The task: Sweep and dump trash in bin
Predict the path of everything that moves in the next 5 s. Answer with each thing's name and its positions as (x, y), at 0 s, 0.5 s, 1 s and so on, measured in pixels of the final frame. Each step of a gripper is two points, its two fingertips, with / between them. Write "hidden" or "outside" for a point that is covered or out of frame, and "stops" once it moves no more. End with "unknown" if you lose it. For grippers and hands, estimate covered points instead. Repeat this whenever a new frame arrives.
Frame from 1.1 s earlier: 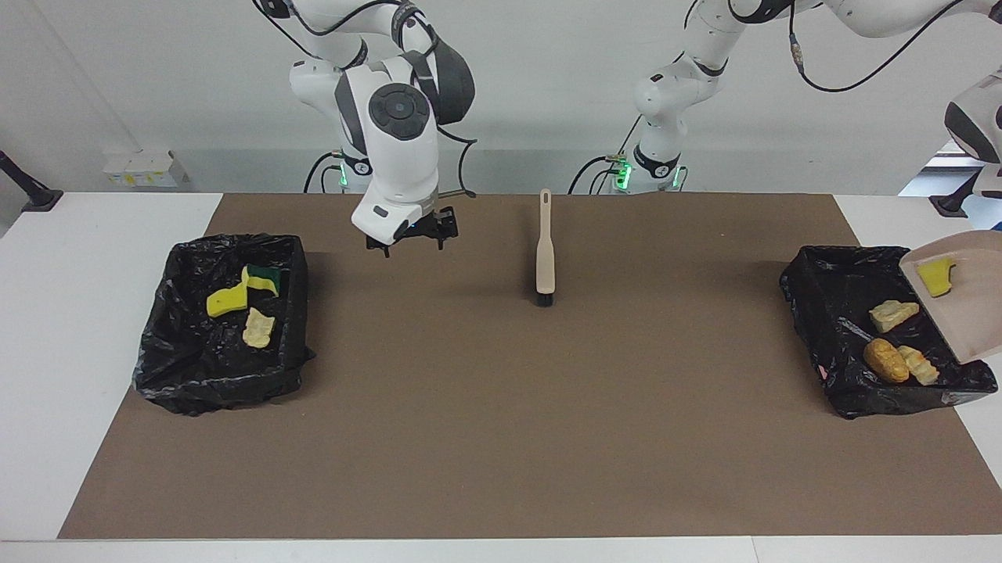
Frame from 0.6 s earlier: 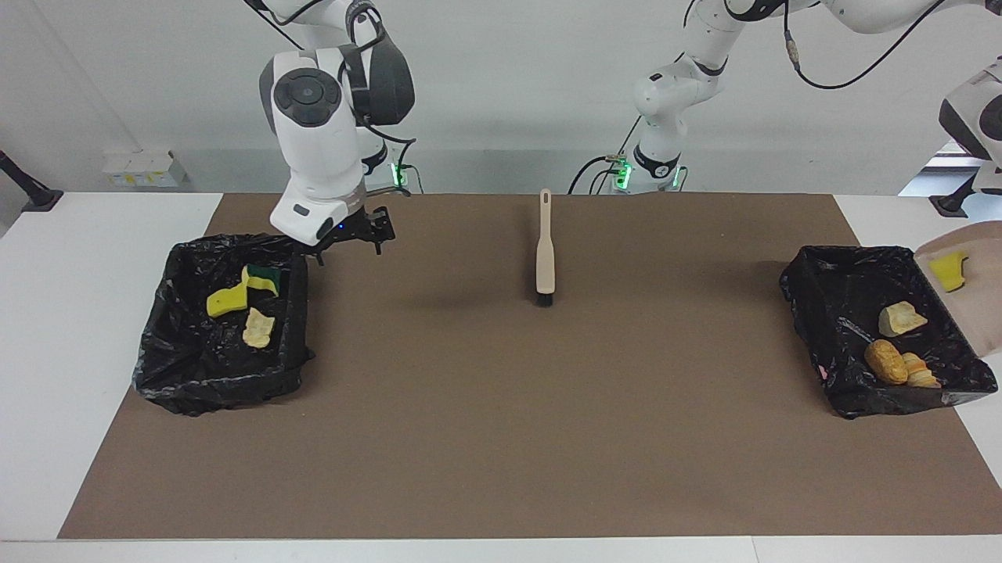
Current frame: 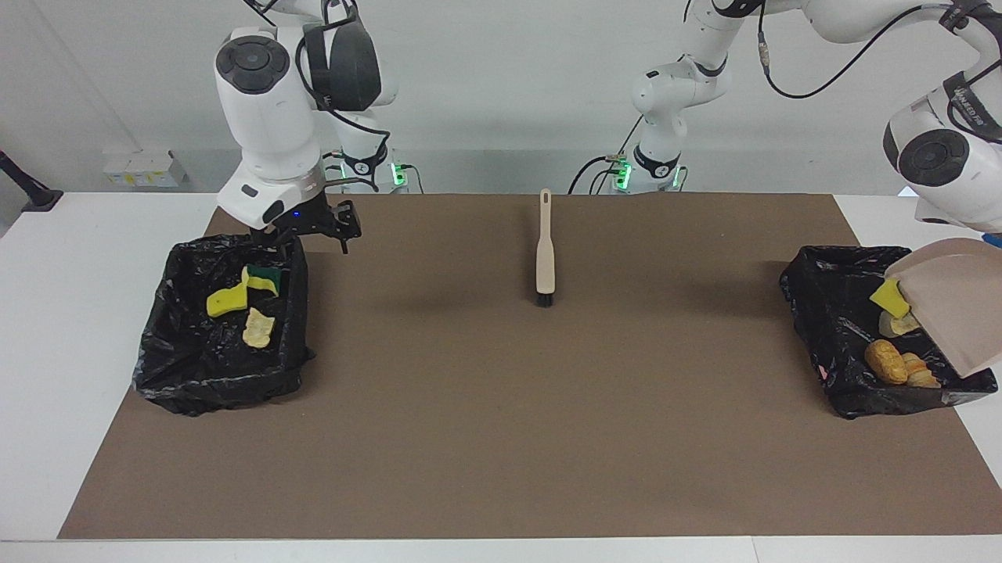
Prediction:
beige dustpan: (963, 300) (939, 299) (869, 313) (706, 357) (602, 385) (562, 399) (552, 408) stops
robot's left gripper: outside outside (877, 259)/(893, 271) (714, 294)/(729, 303) (613, 314)/(628, 319) (554, 323)/(570, 325) (541, 345)/(557, 345) (561, 340)/(609, 339) (667, 272)/(723, 275) (722, 187)/(782, 193) (737, 180)/(795, 185)
robot's right gripper: (278, 255)/(335, 250) (252, 254)/(310, 252) (231, 246)/(290, 246) (222, 222)/(280, 223) (234, 215)/(290, 216) stops

